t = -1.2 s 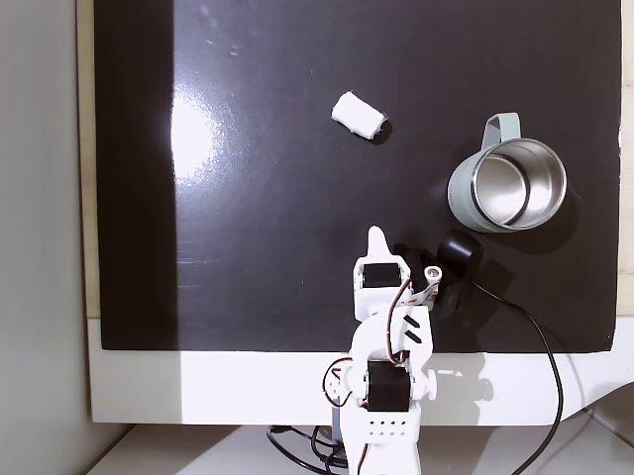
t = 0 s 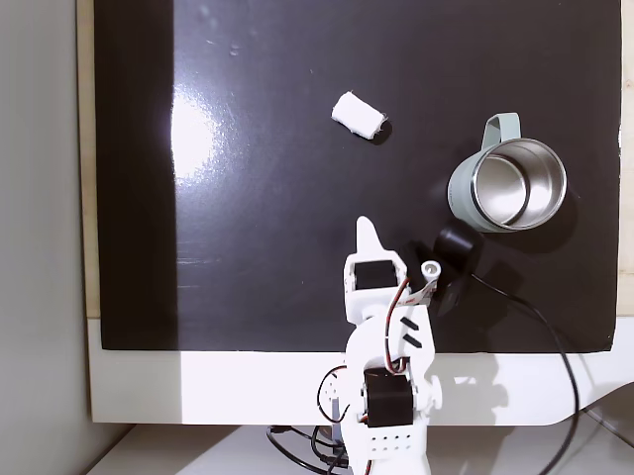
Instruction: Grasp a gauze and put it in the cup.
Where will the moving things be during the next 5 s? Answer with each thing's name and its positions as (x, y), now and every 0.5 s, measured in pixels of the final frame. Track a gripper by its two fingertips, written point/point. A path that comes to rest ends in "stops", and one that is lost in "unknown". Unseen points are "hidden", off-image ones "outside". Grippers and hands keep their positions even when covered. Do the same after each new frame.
white gauze roll: (359, 116) (359, 116) (359, 116) (359, 116) (359, 116) hidden hidden hidden (449, 111) (467, 123) (498, 144)
gripper: (367, 217)/(367, 217) (371, 156)/(371, 156) (370, 122)/(370, 122) (350, 113)/(372, 83) (350, 127)/(376, 91) (348, 130)/(371, 99) (347, 128)/(352, 123) (348, 122)/(353, 116) (382, 106)/(388, 99) (542, 154)/(552, 150) (563, 174)/(573, 170)

